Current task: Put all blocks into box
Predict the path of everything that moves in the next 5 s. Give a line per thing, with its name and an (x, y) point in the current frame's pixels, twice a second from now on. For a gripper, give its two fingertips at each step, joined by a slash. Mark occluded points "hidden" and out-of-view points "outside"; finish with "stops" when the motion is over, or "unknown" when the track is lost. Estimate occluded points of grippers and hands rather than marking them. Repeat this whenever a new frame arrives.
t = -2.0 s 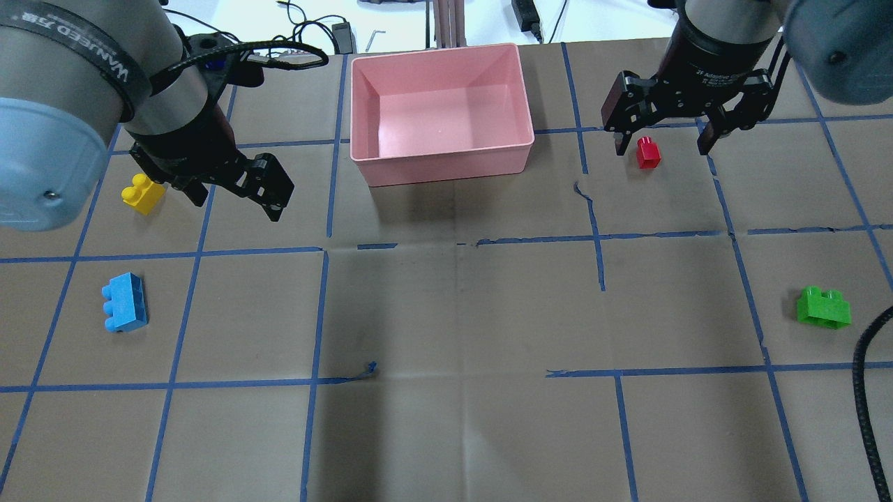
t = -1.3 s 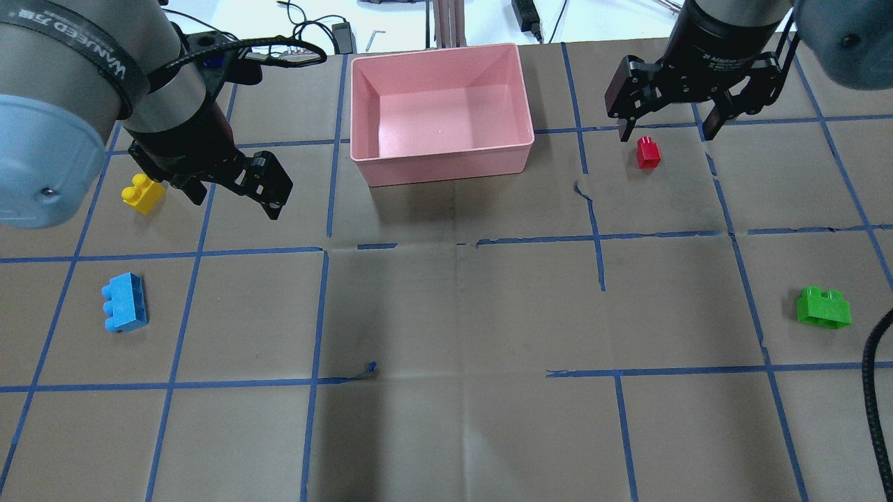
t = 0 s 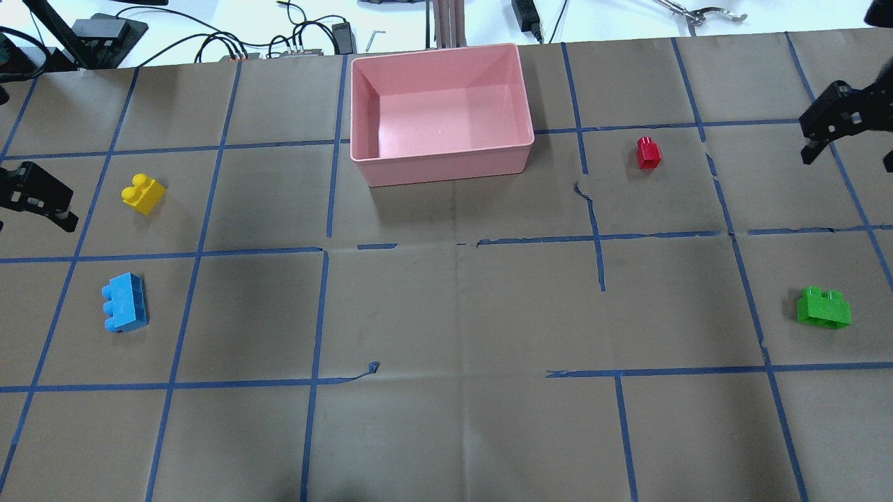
blue block: (124, 303) (124, 303) (124, 303) (124, 303) (124, 303) (124, 303) (124, 303) (124, 291) (124, 279) (124, 268) (221, 197)
green block: (823, 307) (823, 307) (823, 307) (823, 307) (823, 307) (823, 307) (823, 307) (824, 305) (824, 304) (825, 303) (801, 231)
robot's left gripper: (6, 231)/(75, 226) outside/(56, 265) (27, 290)/(80, 274) (61, 296)/(109, 278) (82, 291)/(130, 274) (95, 299)/(141, 282) (100, 305)/(146, 288) (106, 306)/(146, 291) (113, 304)/(143, 293) (111, 269)/(141, 255) (171, 189)/(200, 171)
robot's right gripper: (807, 159)/(883, 167) (880, 195)/outside (847, 230)/outside (809, 262)/(867, 272) (788, 285)/(842, 293) (788, 286)/(842, 292) (790, 293)/(845, 298) (789, 306)/(845, 310) (796, 307)/(838, 311) (801, 301)/(842, 305) (822, 237)/(867, 238)

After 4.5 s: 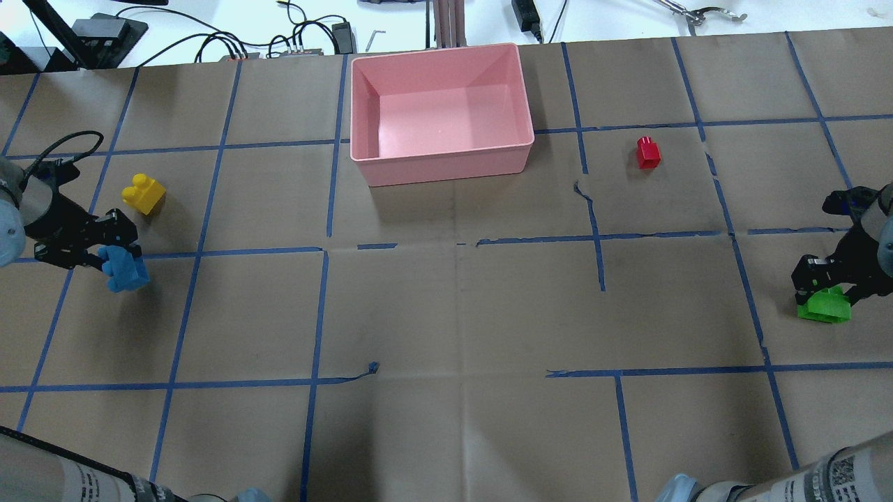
blue block: (124, 268) (221, 197) (318, 125) (407, 79) (417, 144) stops
green block: (825, 303) (801, 231) (777, 160) (737, 113) (684, 107) (659, 98) (558, 75) (476, 103) (462, 141) stops
robot's left gripper: (111, 269)/(141, 255) (171, 189)/(200, 171) (286, 117)/(309, 92) (384, 92)/(403, 66) (398, 107)/(425, 68) (323, 118)/(363, 91) (200, 141)/(251, 135) (112, 166)/(154, 179) (119, 173)/(149, 194) (131, 176)/(158, 199) (128, 180)/(153, 201)
robot's right gripper: (801, 301)/(842, 305) (822, 237)/(867, 238) (789, 143)/(835, 141) (708, 118)/(753, 111) (658, 112)/(701, 105) (630, 100)/(672, 93) (536, 82)/(574, 73) (458, 106)/(493, 101) (443, 104)/(487, 101) (467, 71)/(521, 69) (575, 38)/(632, 40)

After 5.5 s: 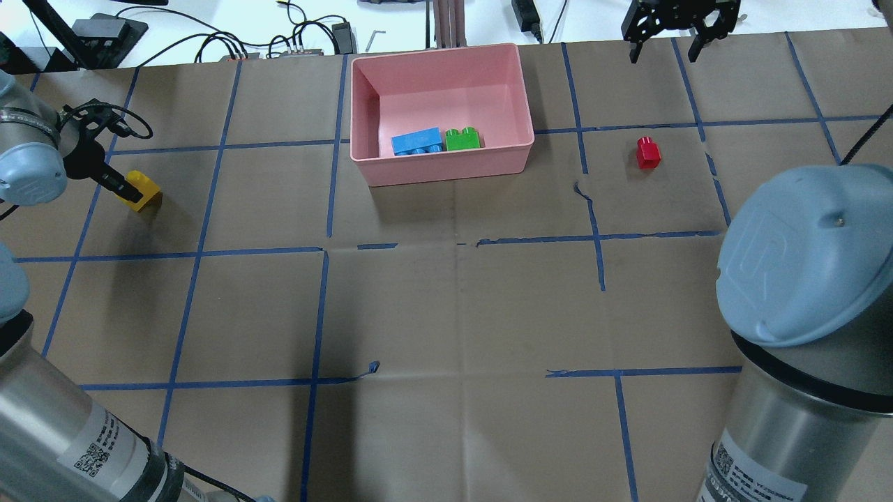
yellow block: (138, 190) (152, 151) (224, 112) (326, 73) (383, 89) (405, 119) stops
red block: (647, 153) (647, 153) (647, 153) (647, 153) (647, 153) (648, 141) (650, 105) (652, 68) (546, 64) (493, 91) (493, 104)
robot's left gripper: (127, 189)/(138, 197) (125, 158)/(140, 164) (215, 106)/(232, 105) (325, 70)/(340, 59) (384, 64)/(398, 46) (373, 80)/(402, 46) (328, 96)/(369, 71) (280, 117)/(333, 108) (241, 141)/(303, 138) (214, 178)/(281, 183) (207, 181)/(275, 188)
robot's right gripper: (633, 60)/(687, 60) (631, 103)/(679, 101) (624, 137)/(669, 136) (625, 149)/(667, 147) (629, 151)/(660, 150) (636, 152)/(653, 151) (643, 125)/(661, 125) (635, 70)/(655, 69) (535, 63)/(555, 65) (485, 88)/(503, 90) (476, 88)/(510, 93)

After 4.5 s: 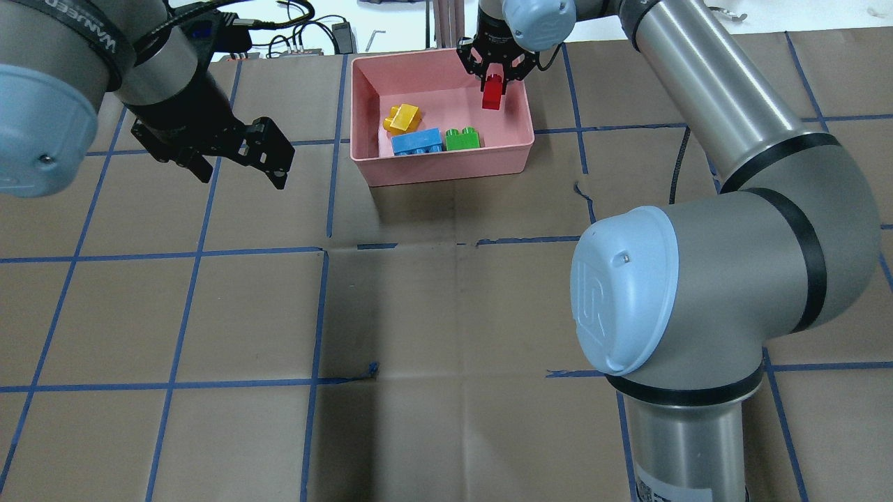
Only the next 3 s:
red block: (493, 91) (493, 104) (493, 118) stops
robot's right gripper: (485, 88)/(503, 90) (476, 88)/(510, 93) (480, 74)/(532, 80) (546, 55)/(606, 54) (598, 81)/(665, 78) (615, 141)/(691, 138) (625, 152)/(701, 148)

